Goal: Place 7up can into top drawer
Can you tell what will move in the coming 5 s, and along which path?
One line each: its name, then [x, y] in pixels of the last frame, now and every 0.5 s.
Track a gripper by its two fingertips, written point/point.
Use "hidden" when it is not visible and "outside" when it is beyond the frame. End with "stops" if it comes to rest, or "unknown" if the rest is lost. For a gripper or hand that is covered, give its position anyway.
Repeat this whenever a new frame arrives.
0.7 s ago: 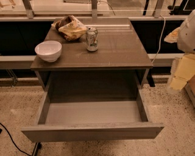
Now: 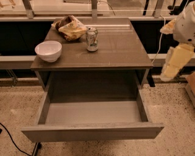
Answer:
silver-green 7up can: [92, 39] [92, 39] [92, 39] [92, 39] [92, 39] [92, 38] [92, 38] [96, 37] [105, 35] [115, 38] [119, 50]
robot gripper: [164, 79]/[161, 31] [142, 58]/[145, 18] [119, 37]/[129, 5] [110, 34]/[123, 8] [100, 32]/[117, 12] [95, 33]/[107, 17] [89, 34]/[97, 22] [89, 35]/[93, 25] [100, 36]/[102, 23] [111, 39]/[112, 24] [115, 50]/[116, 35]

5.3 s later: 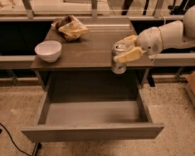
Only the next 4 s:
silver-green 7up can: [119, 58] [111, 69] [103, 79] [98, 88] [99, 95] [100, 100] [101, 100] stops
robot gripper: [115, 59]/[115, 45] [107, 70]/[108, 56] [100, 81]/[101, 67] [95, 90]/[96, 77] [96, 97]/[97, 84] [97, 103]/[97, 89] [97, 105]/[98, 88] [98, 108]/[100, 86] [101, 115]/[103, 80]

